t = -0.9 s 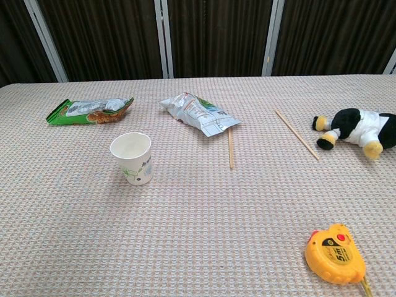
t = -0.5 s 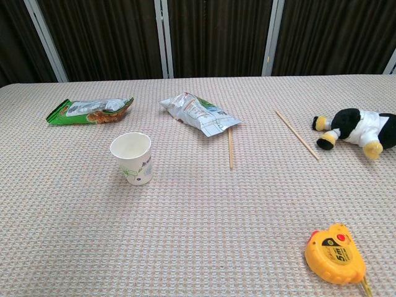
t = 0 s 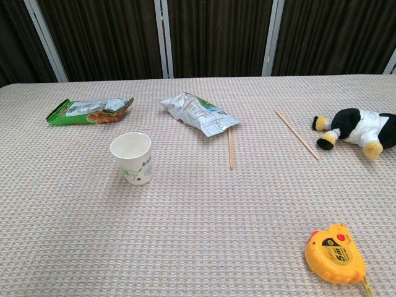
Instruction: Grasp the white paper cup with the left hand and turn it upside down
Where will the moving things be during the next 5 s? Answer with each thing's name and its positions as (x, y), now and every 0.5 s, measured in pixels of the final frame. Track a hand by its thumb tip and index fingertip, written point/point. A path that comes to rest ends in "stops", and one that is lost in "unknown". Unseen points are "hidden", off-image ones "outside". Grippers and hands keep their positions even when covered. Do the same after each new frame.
white paper cup: (133, 158) (133, 158) (133, 158) (134, 158) (123, 160) (110, 169) (104, 166) (103, 164) (102, 169) (117, 166) (129, 174)
left robot hand: outside (19, 151)/(49, 82) (99, 163)/(127, 113) (136, 174)/(153, 144) (132, 167)/(135, 146) (111, 173)/(112, 155) (96, 174)/(110, 136) (101, 181)/(121, 147) (113, 187)/(125, 158) (136, 179)/(142, 150) (148, 183)/(153, 155)

